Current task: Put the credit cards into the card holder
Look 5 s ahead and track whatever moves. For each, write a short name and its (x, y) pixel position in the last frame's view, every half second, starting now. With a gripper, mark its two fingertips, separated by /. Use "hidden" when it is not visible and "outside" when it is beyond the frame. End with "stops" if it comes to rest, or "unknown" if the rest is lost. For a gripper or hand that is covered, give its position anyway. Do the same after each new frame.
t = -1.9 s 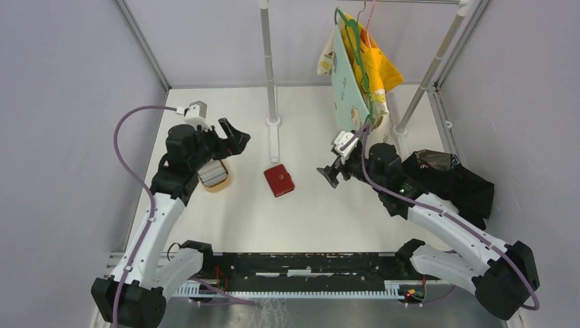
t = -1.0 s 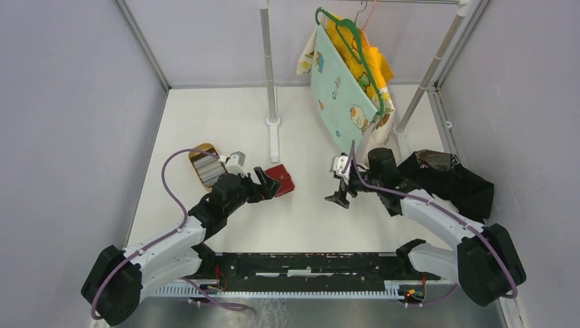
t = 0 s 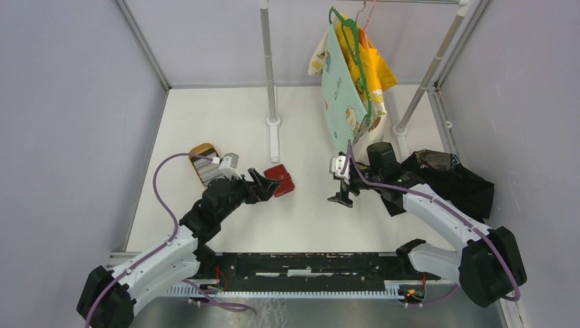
red card holder: (279, 180) (279, 180) (279, 180) (279, 180) (279, 180) (279, 180) (279, 180) (279, 180) (281, 181) (302, 190) (322, 199)
robot's left gripper: (262, 183)/(278, 181) (263, 185)/(279, 183) (263, 187)/(279, 182) (263, 182)/(281, 176) (265, 186)/(283, 180) (267, 187)/(285, 181) (267, 184)/(284, 178) (264, 182)/(281, 175) (269, 184)/(279, 180) (285, 184)/(285, 184) (314, 198)/(314, 198)
robot's right gripper: (328, 198)/(330, 172) (329, 203)/(328, 176) (329, 204)/(328, 177) (329, 205)/(328, 178) (330, 204)/(329, 177) (330, 205)/(328, 178) (330, 206)/(329, 179) (330, 205)/(329, 178) (330, 205)/(329, 178) (331, 214)/(328, 187) (330, 209)/(329, 197)

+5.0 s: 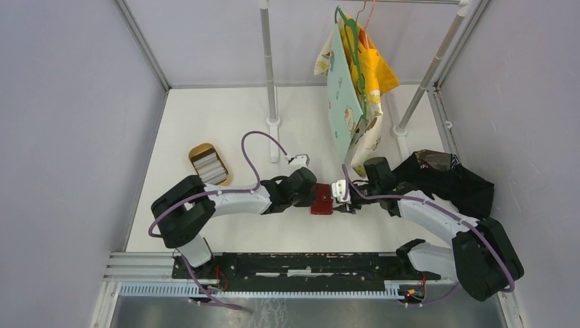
robot's left gripper: (313, 198)/(313, 198) (321, 199)/(321, 199) (322, 200)/(322, 200) (322, 201)/(322, 201) (321, 201)/(321, 201) (312, 199)/(327, 199) (304, 205)/(322, 204) (305, 201)/(322, 201) (304, 202)/(320, 202) (290, 200)/(307, 199) (292, 199)/(307, 198)
robot's right gripper: (330, 209)/(329, 196) (333, 207)/(333, 196) (332, 205)/(332, 193) (331, 201)/(331, 195) (334, 199)/(334, 198) (335, 195)/(335, 194) stops

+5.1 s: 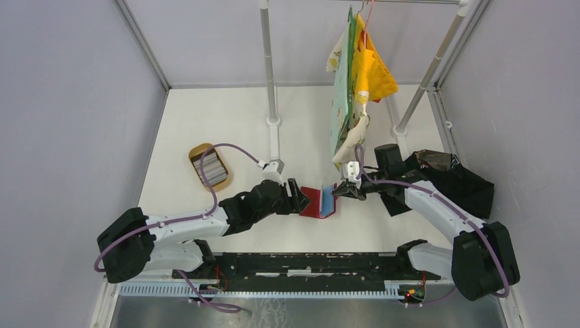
robot's left gripper: (294, 200)/(309, 200) (298, 202)/(313, 203) (307, 204)/(322, 205) (313, 203)/(329, 204) (316, 203)/(330, 204) (318, 203)/(330, 204) (310, 200)/(321, 200) (308, 199)/(318, 199) (308, 199)/(318, 199) (311, 201)/(321, 202) (310, 203)/(320, 204)
robot's right gripper: (332, 193)/(332, 193) (332, 193)/(332, 192) (332, 193)/(332, 193) (332, 193)/(332, 193) (332, 194)/(332, 194) (332, 194)/(332, 194) (334, 193)/(334, 193) (335, 192)/(335, 192) (339, 194)/(339, 182) (332, 195)/(332, 192) (327, 196)/(327, 195)

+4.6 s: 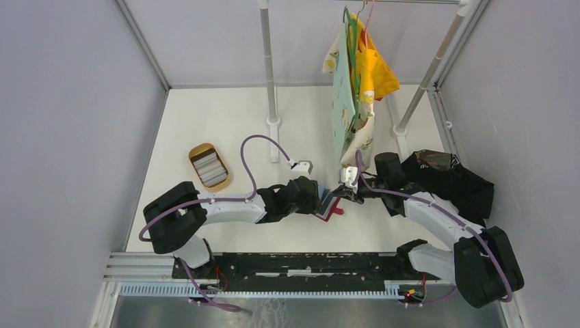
robot's left gripper: (310, 202)/(320, 203) (309, 203)/(319, 204) (300, 199)/(310, 200) (290, 185)/(302, 185) (286, 182)/(299, 182) (288, 177)/(301, 177) (293, 171)/(304, 172) (291, 188)/(298, 189) (301, 207)/(308, 208) (290, 190)/(298, 190) (256, 175)/(274, 172)
robot's right gripper: (332, 194)/(332, 193) (328, 196)/(328, 196) (328, 198)/(328, 197) (328, 198)/(328, 197) (328, 200)/(328, 198) (328, 203)/(328, 201) (328, 204)/(328, 202) (328, 206)/(328, 204) (324, 230)/(323, 229) (329, 234)/(329, 233) (327, 218)/(327, 217)

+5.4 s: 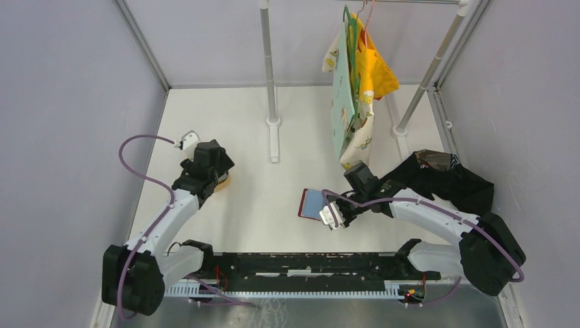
oval wooden tray of cards: (209, 168) (209, 168) (209, 168) (212, 165) (231, 167) (233, 167) (233, 167) (233, 167) (234, 168) (246, 180) (258, 188)
robot's left gripper: (207, 171)/(225, 159) (199, 183)/(213, 169) (203, 186)/(209, 180) (211, 185)/(211, 185) (234, 185)/(234, 185) (266, 190)/(266, 190) (213, 163)/(226, 155) (190, 160)/(204, 145) (210, 151)/(215, 144) (219, 169)/(224, 163) (228, 174)/(234, 169)

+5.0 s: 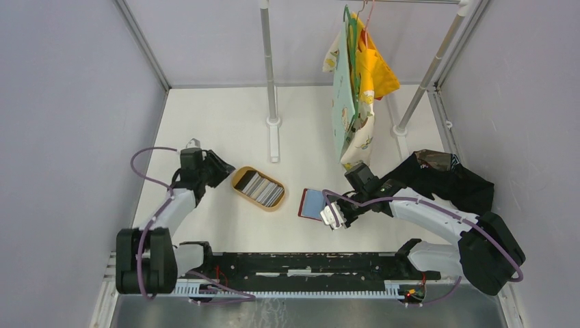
oval wooden tray of cards: (258, 188) (258, 188) (258, 188) (258, 188) (258, 188) (258, 188) (258, 188) (260, 178) (259, 172) stops
robot's left gripper: (227, 174)/(233, 168) (231, 163)/(240, 159) (244, 169)/(261, 168) (226, 165)/(242, 163) (233, 169)/(239, 169) (236, 169)/(236, 169) (231, 173)/(235, 172) (235, 176)/(235, 176) (231, 180)/(231, 180) (225, 177)/(231, 175) (215, 170)/(236, 161)
robot's right gripper: (327, 220)/(326, 218) (327, 221)/(326, 219) (328, 222)/(326, 220) (327, 222)/(326, 220) (327, 222)/(326, 220) (327, 222)/(326, 220) (327, 222)/(326, 220) (327, 222)/(326, 220) (327, 222)/(326, 220) (324, 219)/(322, 214) (284, 185)/(281, 157)

